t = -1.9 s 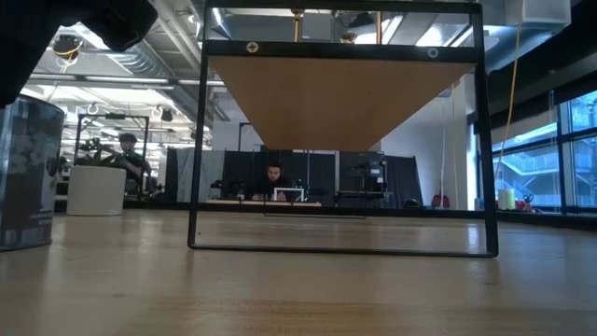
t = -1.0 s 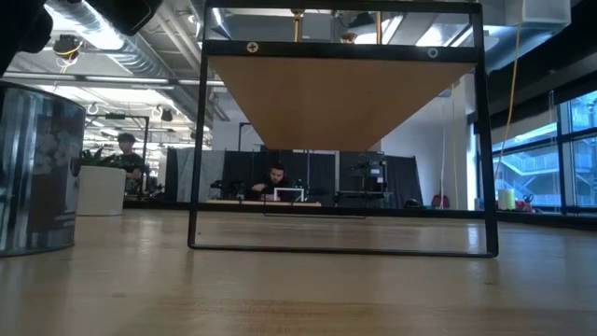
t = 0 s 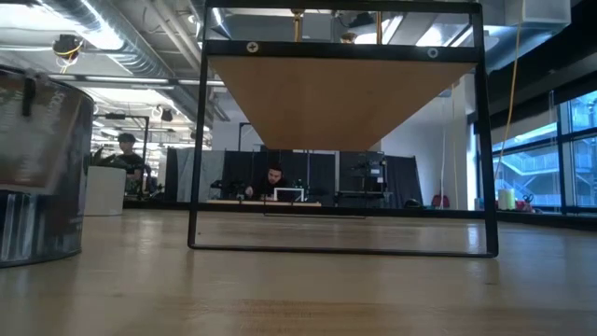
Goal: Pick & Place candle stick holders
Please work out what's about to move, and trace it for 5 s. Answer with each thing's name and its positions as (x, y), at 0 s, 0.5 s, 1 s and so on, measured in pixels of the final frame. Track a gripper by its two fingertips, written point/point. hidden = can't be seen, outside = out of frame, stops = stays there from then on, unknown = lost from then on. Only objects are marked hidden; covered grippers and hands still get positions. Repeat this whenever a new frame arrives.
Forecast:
metal candle tin with tag: (35, 166) (35, 166) (35, 166) (35, 166) (35, 166) (35, 166) (35, 166) (35, 166) (35, 166) (35, 166) (23, 167)
robot's left gripper: outside outside outside outside outside (49, 20)/outside (27, 8)/outside outside outside/(68, 56) outside/(85, 77) outside/(69, 120)

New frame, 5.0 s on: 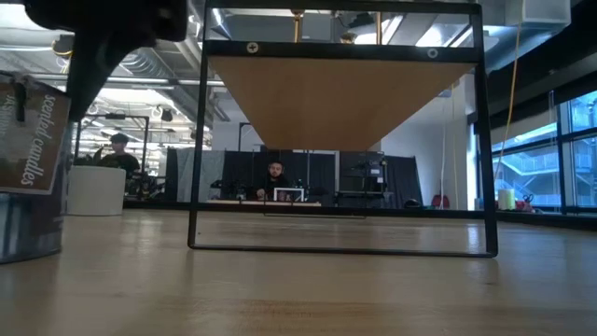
metal candle tin with tag: (23, 167) (41, 167) (42, 167) (48, 168) (78, 171) (90, 172) (63, 173) (62, 173) (52, 172) (56, 33) (239, 5)
wooden shelf with black metal frame: (338, 121) (338, 121) (338, 121) (340, 122) (354, 124) (362, 125) stops
robot's left gripper: outside/(69, 120) outside/(94, 158) outside/(102, 170) outside/(111, 170) (33, 186)/(162, 167) (58, 191)/(173, 175) outside/(123, 220) outside/(112, 230) outside/(84, 230) outside/(63, 74) (201, 18)/outside

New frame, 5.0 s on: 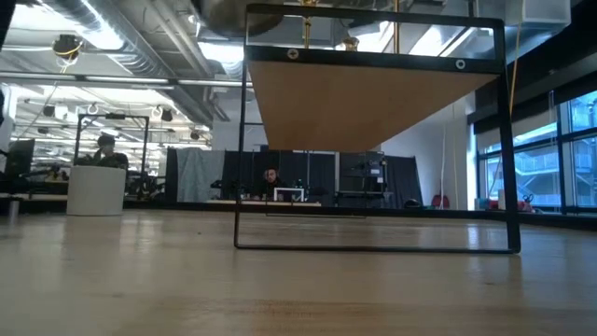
metal candle tin with tag: (239, 5) (277, 11) (297, 25) (296, 28) stops
robot's left gripper: (201, 18)/outside (260, 51)/(305, 16) (279, 66)/(298, 35) (288, 79)/(293, 48) (288, 85)/(293, 52) (291, 73)/(299, 37) (296, 57)/(307, 16) (299, 64)/(310, 30) (303, 63)/(315, 29) (304, 63)/(317, 32) (319, 26)/outside

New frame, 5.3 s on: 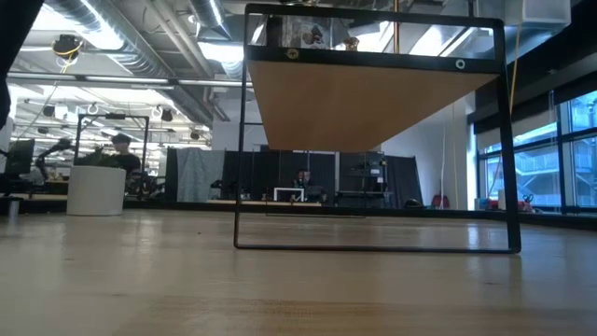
robot's left gripper: (298, 9)/outside (270, 10)/(275, 2) (255, 6)/(255, 6) (255, 37)/(255, 37) (281, 64)/(281, 64) (288, 62)/(288, 62) (287, 55)/(287, 55) (288, 59)/(288, 59) (247, 58)/(247, 58) (214, 31)/(214, 31) (205, 23)/(205, 23)
robot's right gripper: outside outside outside outside outside outside outside outside outside outside (556, 2)/(556, 2)

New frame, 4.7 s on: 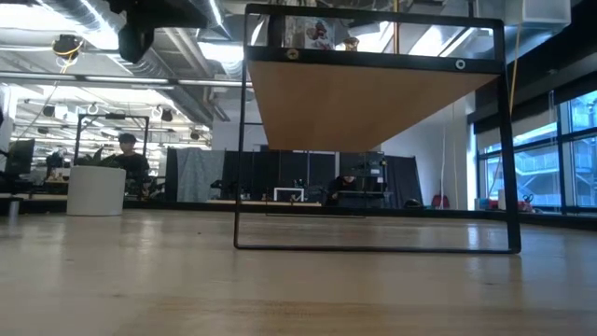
metal candle tin with tag: (301, 31) (301, 31) (301, 31) (301, 31) (301, 31) (301, 31) (296, 31) (285, 31) (271, 30) stops
wooden shelf with black metal frame: (364, 125) (364, 125) (364, 125) (364, 125) (364, 125) (364, 125) (358, 124) (345, 124) (324, 122) stops
robot's left gripper: (208, 25)/(208, 25) (205, 26)/(205, 26) (207, 38)/(207, 38) (220, 78)/(220, 78) (218, 115)/(218, 115) (222, 116)/(222, 116) stops
robot's right gripper: outside (555, 35)/(556, 35) (583, 52)/(583, 52) (490, 126)/(490, 126) (441, 131)/(441, 131) (410, 133)/(410, 133) (404, 132)/(404, 132) (398, 131)/(398, 131) (388, 138)/(388, 138) (382, 134)/(382, 134) (380, 142)/(380, 142)

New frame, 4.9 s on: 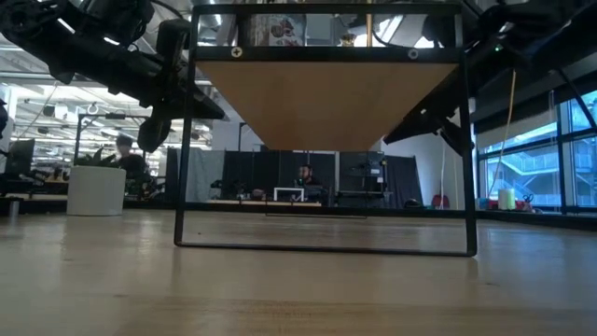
robot's left gripper: (223, 115)/(223, 115) (223, 114)/(223, 114) (222, 120)/(222, 120) (221, 127)/(221, 127) (232, 140)/(232, 140) (252, 145)/(252, 145) (254, 145)/(254, 145) (255, 144)/(255, 144) (248, 135)/(248, 135) stops
robot's right gripper: (383, 140)/(383, 140) (368, 146)/(368, 146) (361, 141)/(361, 141) (368, 145)/(368, 145) (385, 129)/(385, 129) (396, 126)/(396, 126) (399, 126)/(399, 126) (398, 125)/(398, 125) (390, 120)/(390, 120) (386, 128)/(386, 128) (378, 131)/(378, 131)

